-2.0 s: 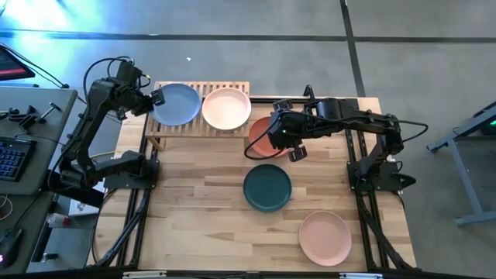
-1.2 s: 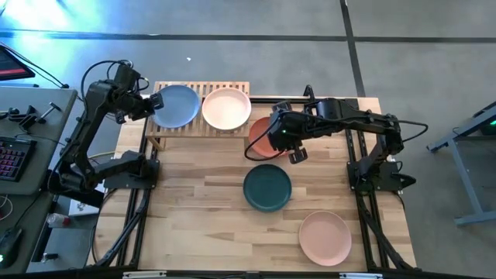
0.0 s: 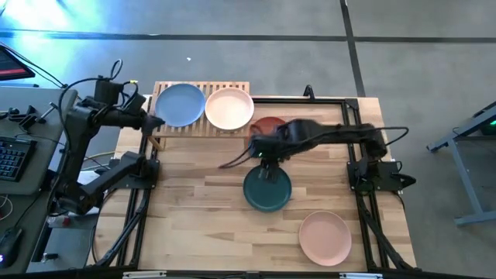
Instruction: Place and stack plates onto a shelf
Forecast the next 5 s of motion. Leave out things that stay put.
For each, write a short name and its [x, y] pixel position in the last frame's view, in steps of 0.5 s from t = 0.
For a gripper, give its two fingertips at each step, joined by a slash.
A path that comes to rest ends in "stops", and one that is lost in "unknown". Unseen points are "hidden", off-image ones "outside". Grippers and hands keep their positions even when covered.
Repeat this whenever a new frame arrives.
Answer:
dark green plate: [267, 188] [267, 188] [267, 188] [267, 188] [267, 188] [268, 187] [270, 186] [271, 179] [271, 160] [271, 140] [271, 123]
robot's left gripper: [162, 120]/[164, 122] [165, 130]/[166, 132] [169, 126]/[170, 128] [169, 126]/[170, 128] [169, 126]/[170, 128] [168, 125]/[169, 127] [170, 124]/[171, 126] [170, 124]/[172, 126] [177, 116]/[178, 118] [190, 105]/[189, 106] [195, 103]/[191, 104]
robot's right gripper: [264, 163]/[266, 155] [263, 204]/[264, 196] [261, 213]/[262, 204] [264, 219]/[264, 210] [264, 213]/[265, 205] [266, 209]/[266, 209] [268, 208]/[268, 208] [268, 202]/[268, 202] [275, 184]/[275, 184] [275, 166]/[275, 166] [279, 145]/[279, 145]

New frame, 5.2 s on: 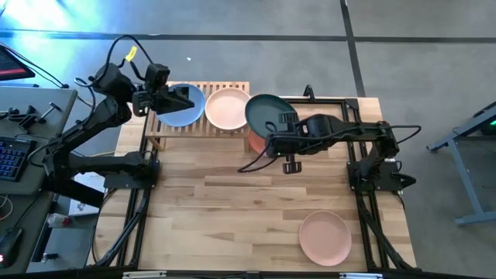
dark green plate: [271, 117] [270, 116] [267, 115] [262, 120] [256, 120] [252, 118] [251, 117] [251, 116] [234, 112] [214, 106] [193, 101]
robot's left gripper: [194, 105]/[189, 106] [197, 95]/[191, 97] [217, 102]/[216, 104] [213, 103]/[215, 104] [220, 108]/[222, 108] [224, 110]/[227, 111] [226, 110]/[227, 111] [226, 110]/[226, 110] [221, 110]/[221, 110] [202, 101]/[202, 101] [167, 102]/[167, 102]
robot's right gripper: [279, 142]/[279, 142] [280, 137]/[280, 137] [280, 137]/[280, 137] [279, 138]/[279, 138] [278, 136]/[278, 136] [274, 135]/[274, 135] [273, 134]/[273, 134] [272, 132]/[272, 132] [274, 133]/[271, 128] [279, 132]/[277, 126] [279, 135]/[276, 129]

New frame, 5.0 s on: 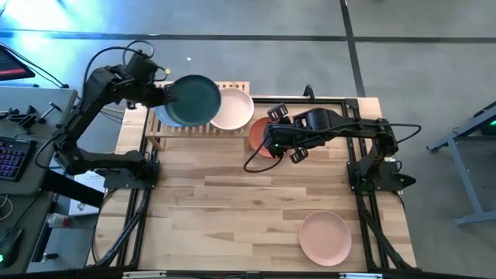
dark green plate: [193, 101] [185, 100] [177, 99] [177, 100] [178, 102] stops
robot's left gripper: [167, 102]/[167, 102] [149, 104]/[149, 104] [146, 102]/[147, 102] [150, 102]/[150, 102] [151, 102]/[151, 102] [149, 102]/[153, 102] [159, 108]/[163, 108] [177, 120]/[181, 122] [196, 132]/[198, 136] [197, 136]/[198, 140] [201, 134]/[202, 137]
robot's right gripper: [279, 135]/[276, 129] [279, 136]/[276, 131] [279, 136]/[276, 131] [279, 136]/[276, 131] [279, 136]/[276, 131] [279, 136]/[276, 131] [280, 147]/[278, 141] [279, 165]/[281, 159] [280, 195]/[284, 191] [287, 225]/[292, 222] [293, 242]/[299, 239]

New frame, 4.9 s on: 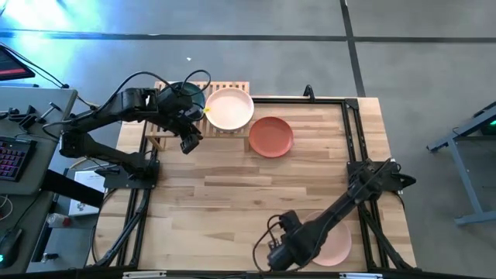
pink plate: [325, 238] [325, 238] [325, 238] [325, 238] [323, 236] [314, 227] [293, 200] [271, 160] [259, 132] [248, 127] [243, 128]
robot's left gripper: [200, 134]/[202, 138] [201, 134]/[202, 138] [201, 134]/[202, 138] [201, 134]/[202, 138] [200, 134]/[202, 137] [201, 134]/[202, 137] [201, 134]/[202, 137] [200, 134]/[202, 137] [200, 130]/[203, 132] [204, 130]/[208, 131] [213, 125]/[217, 126]
robot's right gripper: [292, 239]/[298, 237] [296, 243]/[301, 241] [298, 246]/[303, 243] [300, 249]/[305, 245] [303, 248]/[304, 247] [301, 245]/[301, 245] [286, 224]/[286, 224] [273, 188]/[273, 188] [271, 151]/[271, 151] [267, 142]/[267, 142] [263, 141]/[263, 141]

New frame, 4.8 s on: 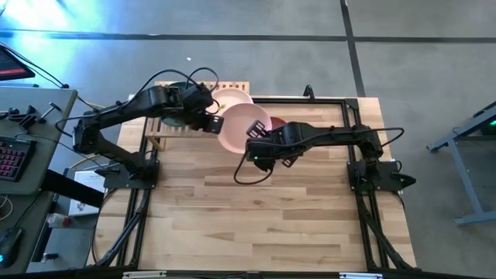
pink plate: [245, 128] [241, 127] [242, 127] [237, 131] [224, 125] [201, 105] [185, 100] [178, 98] [181, 99] stops
robot's left gripper: [210, 126]/[214, 127] [214, 125]/[218, 126] [217, 125]/[217, 125] [215, 126]/[215, 126] [203, 119]/[204, 119] [176, 104]/[176, 104] [155, 104]/[155, 104] [150, 104]/[150, 104] [155, 103]/[155, 103] [155, 104]/[158, 103] [154, 101]/[158, 99]
robot's right gripper: [265, 141]/[265, 141] [262, 140]/[262, 140] [262, 140]/[262, 140] [264, 142]/[262, 139] [269, 136]/[266, 130] [276, 128]/[273, 121] [282, 130]/[280, 123] stops

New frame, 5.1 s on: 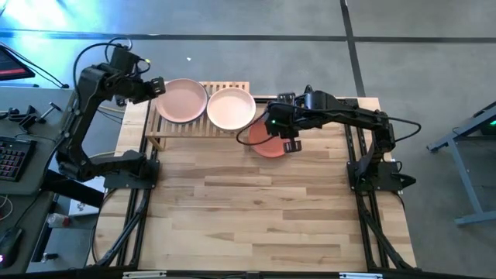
robot's left gripper: [153, 98]/[157, 96] [167, 104]/[170, 104] [174, 113]/[175, 115] stops
robot's right gripper: [281, 128]/[280, 121] [273, 118]/[276, 113] [262, 115]/[267, 112] [261, 110]/[266, 107] [257, 106]/[262, 103] [256, 107]/[261, 104] [251, 105]/[256, 103] [261, 118]/[265, 115] [270, 150]/[273, 145] [270, 164]/[271, 158] [271, 161]/[271, 155]

